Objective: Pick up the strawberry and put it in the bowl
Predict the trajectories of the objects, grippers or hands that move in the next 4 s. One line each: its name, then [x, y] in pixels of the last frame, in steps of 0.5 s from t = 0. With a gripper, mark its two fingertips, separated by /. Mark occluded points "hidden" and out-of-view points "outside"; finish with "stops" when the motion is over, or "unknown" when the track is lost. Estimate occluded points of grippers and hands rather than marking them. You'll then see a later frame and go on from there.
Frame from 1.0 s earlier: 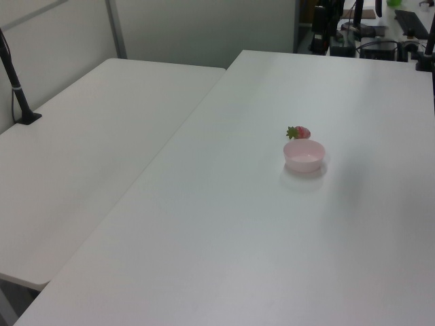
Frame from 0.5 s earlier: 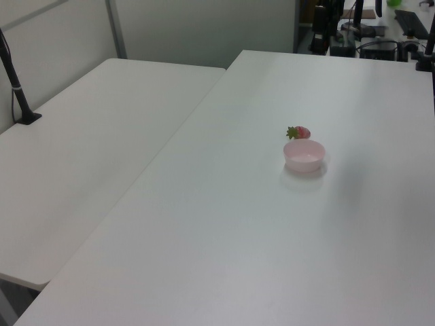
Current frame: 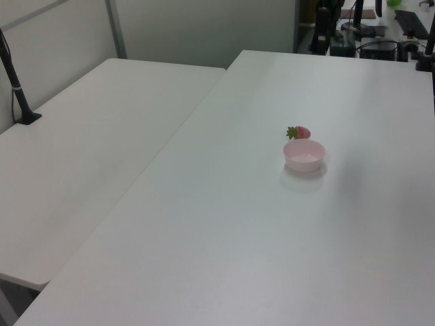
red toy strawberry: [299, 133] [299, 133] [299, 133] [299, 133] [297, 132] [300, 123] [301, 135] [301, 157] [303, 157]
gripper: [331, 37]/[322, 49] [329, 68]/[328, 84] [314, 103]/[316, 118] [305, 118]/[307, 134] [298, 133]/[298, 140] [301, 124]/[302, 131] [303, 136]/[303, 142] [301, 135]/[299, 148] [312, 76]/[304, 89]

